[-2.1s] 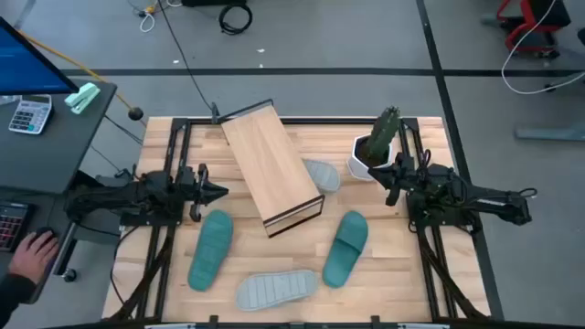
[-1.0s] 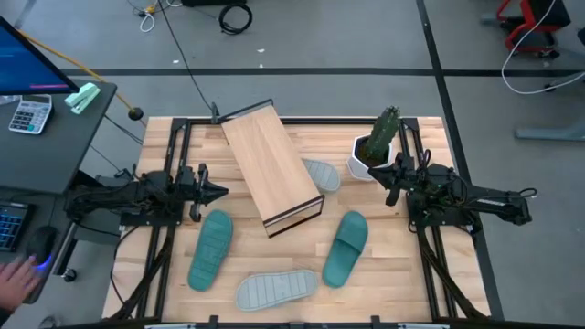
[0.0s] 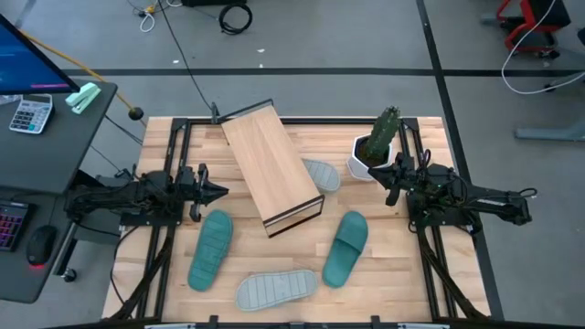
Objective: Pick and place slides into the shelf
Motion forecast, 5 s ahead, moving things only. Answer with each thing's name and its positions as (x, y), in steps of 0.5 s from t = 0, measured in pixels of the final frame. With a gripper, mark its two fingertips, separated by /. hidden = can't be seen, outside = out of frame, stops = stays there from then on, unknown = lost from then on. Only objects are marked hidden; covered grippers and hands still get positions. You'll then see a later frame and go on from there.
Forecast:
robot's right gripper: (367, 171)/(368, 170) (367, 171)/(368, 170) (367, 171)/(368, 170) (367, 171)/(368, 170) (367, 171)/(368, 170) (367, 171)/(368, 170) (367, 171)/(368, 170) (366, 179)/(366, 179) (369, 196)/(368, 196) (375, 232)/(374, 233) (367, 251)/(367, 251)

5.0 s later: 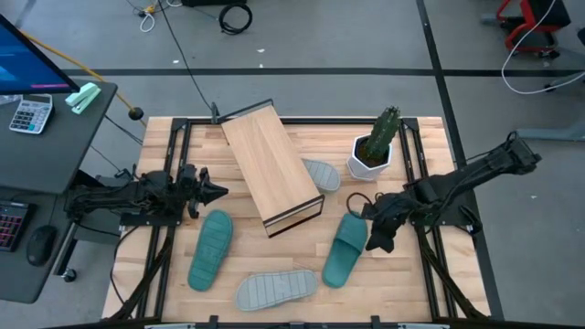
teal slide sandal: (346, 249) (346, 249) (346, 249) (346, 249) (346, 249) (346, 249) (345, 249) (346, 253) (352, 238) (323, 204) (302, 179)
robot's right gripper: (367, 251)/(367, 251) (361, 247)/(361, 242) (359, 236)/(361, 223) (361, 237)/(365, 225) (357, 238)/(360, 227) (357, 242)/(359, 232) (357, 236)/(357, 235) (361, 243)/(361, 243) (370, 231)/(370, 231) (338, 195)/(338, 195) (315, 174)/(315, 173)

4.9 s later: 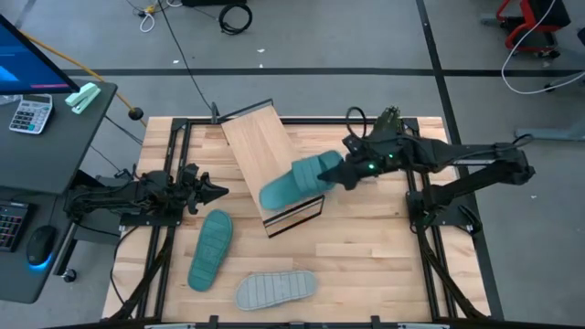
teal slide sandal: (302, 180) (301, 174) (301, 170) (301, 170) (296, 169) (274, 162) (274, 112) (304, 79) (301, 85) (297, 91) (293, 119)
robot's right gripper: (317, 177)/(317, 177) (315, 169)/(315, 169) (317, 168)/(317, 167) (317, 168)/(317, 168) (317, 168)/(317, 168) (292, 156)/(292, 156) (296, 99)/(296, 99) (320, 66)/(320, 67) (303, 87)/(303, 87) (308, 83)/(308, 83) (324, 97)/(324, 97)

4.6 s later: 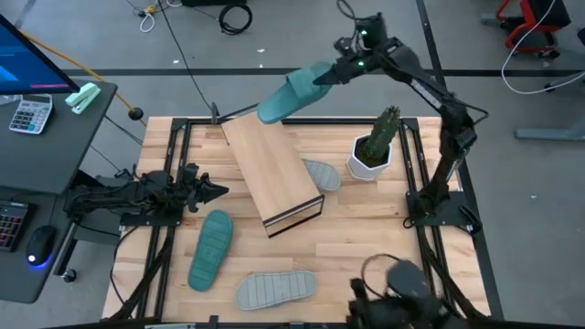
teal slide sandal: (296, 92) (292, 126) (288, 159) (277, 170) (269, 184) (275, 172) (282, 175) (288, 178) (288, 186) (288, 193) (288, 193)
robot's right gripper: (314, 82)/(314, 82) (325, 110)/(325, 110) (298, 154)/(298, 154) (288, 164)/(289, 164) (276, 183)/(276, 183) (296, 167)/(296, 167) (298, 172)/(298, 172) (299, 174)/(299, 174) (305, 185)/(305, 185) (309, 189)/(309, 189) (310, 189)/(310, 189)

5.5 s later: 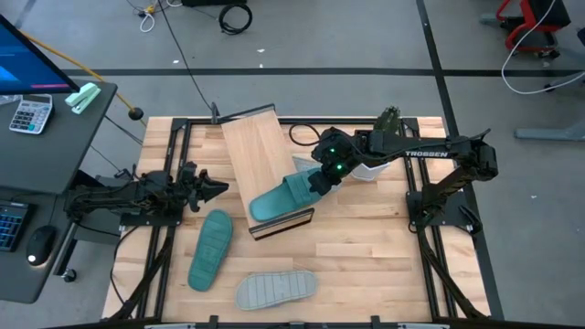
robot's right gripper: (310, 192)/(311, 192) (310, 196)/(312, 195) (311, 197)/(314, 194) (311, 195)/(316, 192) (314, 181)/(320, 178) (352, 173)/(358, 170) (369, 188)/(376, 188) (352, 192)/(357, 194) (346, 192)/(351, 195) (345, 196)/(350, 198) (346, 208)/(350, 209)

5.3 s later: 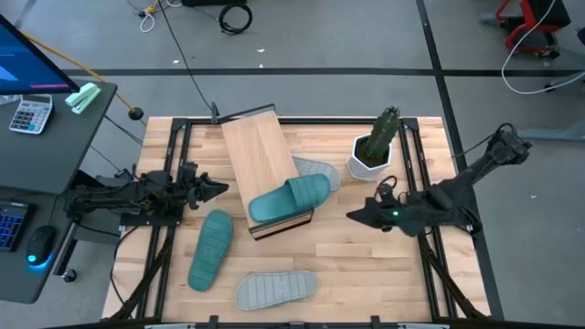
gray slide sandal: (305, 172) (305, 172) (305, 172) (305, 172) (305, 172) (305, 172) (305, 172) (305, 172) (307, 173) (314, 177) (318, 180)
robot's right gripper: (347, 216)/(350, 218) (379, 234)/(379, 232) (373, 236)/(373, 236) (357, 206)/(357, 206) (351, 194)/(354, 196) (341, 183)/(348, 192) (333, 181)/(339, 190) (331, 177)/(336, 184) (332, 179)/(334, 182) (336, 182)/(337, 184) (354, 182)/(355, 183)

